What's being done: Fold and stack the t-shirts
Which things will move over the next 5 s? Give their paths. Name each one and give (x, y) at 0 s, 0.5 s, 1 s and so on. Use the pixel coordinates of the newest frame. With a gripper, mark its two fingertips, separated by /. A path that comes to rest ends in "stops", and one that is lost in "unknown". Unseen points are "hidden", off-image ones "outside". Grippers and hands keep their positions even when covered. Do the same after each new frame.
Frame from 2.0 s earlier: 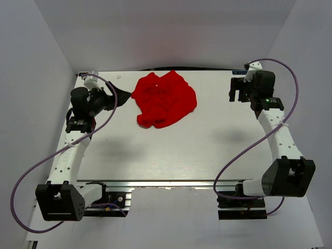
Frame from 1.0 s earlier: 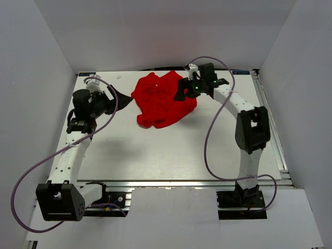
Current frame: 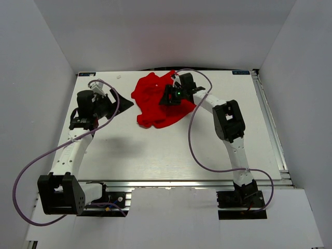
red t-shirt: (163, 99) (163, 99) (164, 97) (171, 89) (183, 86) (201, 77) (198, 123) (183, 139) (181, 139) stops
robot's left gripper: (122, 109)/(133, 103) (122, 110)/(133, 104) (122, 110)/(133, 104) (123, 109)/(133, 104) (128, 108)/(137, 103) (128, 107)/(137, 103) (125, 99)/(135, 97) (116, 102)/(129, 100) (111, 106)/(125, 103) (121, 120)/(132, 117) (126, 148)/(132, 145)
robot's right gripper: (159, 104)/(166, 104) (161, 105)/(166, 105) (162, 105)/(162, 105) (178, 64)/(178, 64) (187, 62)/(187, 62) outside (183, 72)/(183, 72) (142, 130)/(142, 130) (131, 147)/(130, 137) (165, 128)/(165, 114) (177, 131)/(179, 118)

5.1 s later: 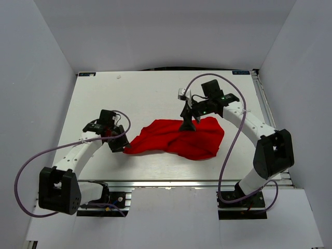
red t-shirt: (180, 139) (180, 139) (180, 139) (180, 139) (180, 138) (180, 137) (180, 130) (168, 122) (160, 118) stops
robot's left gripper: (124, 150)/(131, 147) (126, 149)/(135, 146) (130, 150)/(137, 149) (125, 149)/(133, 149) (129, 148)/(131, 148) (135, 138)/(135, 138) (133, 87)/(133, 87) (132, 70)/(132, 70) (132, 60)/(132, 60) (131, 63)/(131, 63) (130, 65)/(130, 65)
robot's right gripper: (179, 129)/(180, 116) (187, 126)/(190, 114) (189, 124)/(192, 113) (189, 124)/(193, 113) (190, 123)/(194, 113) (196, 126)/(202, 116) (204, 124)/(210, 114) (202, 128)/(207, 117) (194, 141)/(198, 131) (184, 143)/(189, 133) (182, 142)/(186, 133)

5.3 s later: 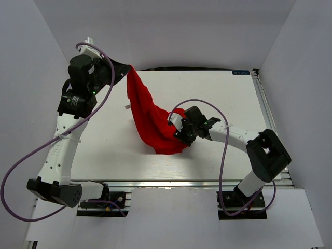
red t-shirt: (158, 119) (158, 120) (157, 120) (157, 120) (157, 120) (155, 120) (159, 109) (164, 88) (167, 66) (165, 76) (164, 113)
robot's left gripper: (129, 66)/(129, 66) (129, 67)/(129, 67) (129, 68)/(129, 68) (129, 69)/(129, 69) (128, 70)/(128, 70) (127, 70)/(127, 70) (119, 60)/(119, 60) (99, 37)/(99, 37) (84, 22)/(84, 22) (45, 13)/(45, 13) (100, 43)/(100, 43)
robot's right gripper: (182, 142)/(185, 133) (182, 144)/(185, 135) (183, 141)/(186, 132) (184, 144)/(186, 136) (184, 142)/(185, 140) (186, 129)/(186, 129) (204, 86)/(204, 86) (234, 51)/(234, 51) (265, 12)/(265, 12) outside (240, 49)/(240, 49)

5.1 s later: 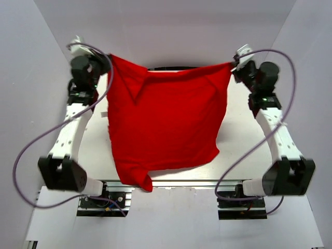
robot's left gripper: (110, 55)/(110, 55) (124, 78)/(124, 78) (120, 72)/(120, 72) (122, 73)/(122, 73) (123, 81)/(123, 81) (123, 85)/(123, 85) (123, 89)/(123, 89) (124, 94)/(124, 94) (124, 98)/(124, 98) (124, 102)/(124, 102) (122, 104)/(122, 104)
robot's right gripper: (232, 63)/(232, 63) (218, 77)/(218, 77) (217, 68)/(217, 68) (214, 71)/(214, 71) (216, 71)/(216, 71) (216, 79)/(216, 79) (216, 81)/(216, 81) (216, 83)/(216, 83) (214, 90)/(214, 90) stops

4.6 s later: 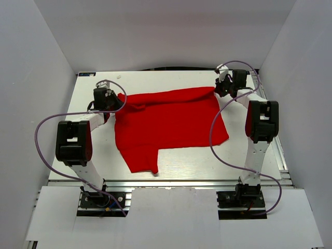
robot's left gripper: (124, 103)/(124, 103) (122, 104)/(123, 104) (113, 110)/(122, 106) (123, 98)/(123, 98) (129, 100)/(129, 100) (125, 105)/(125, 105) (122, 98)/(125, 95) (120, 108)/(121, 107) (122, 146)/(124, 144) (119, 152)/(122, 149) (120, 152)/(122, 149)
robot's right gripper: (216, 90)/(216, 90) (216, 92)/(216, 92) (219, 92)/(226, 88) (216, 87)/(217, 87) (213, 92)/(214, 92) (214, 89)/(215, 89) (215, 89)/(216, 88) (214, 116)/(216, 109) (218, 135)/(219, 126) (225, 140)/(225, 131) (225, 144)/(224, 136)

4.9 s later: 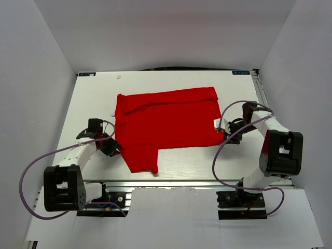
red t-shirt: (168, 124) (168, 124) (168, 124) (168, 124) (168, 124) (168, 124) (167, 123) (164, 116) (166, 109) (168, 105) (168, 103)
robot's left gripper: (120, 152)/(122, 149) (120, 153)/(122, 149) (119, 153)/(123, 149) (122, 150)/(122, 150) (122, 150)/(122, 150) (122, 150)/(122, 150) (121, 143)/(121, 143) (119, 122)/(119, 122) (115, 102)/(115, 102) (116, 94)/(116, 94) (117, 89)/(117, 89)
robot's right gripper: (225, 143)/(224, 135) (224, 146)/(222, 138) (222, 148)/(221, 140) (222, 149)/(220, 142) (220, 146)/(220, 140) (218, 141)/(218, 140) (219, 137)/(219, 137) (219, 119)/(219, 119) (223, 98)/(223, 98) (222, 90)/(222, 90) (221, 89)/(221, 89)

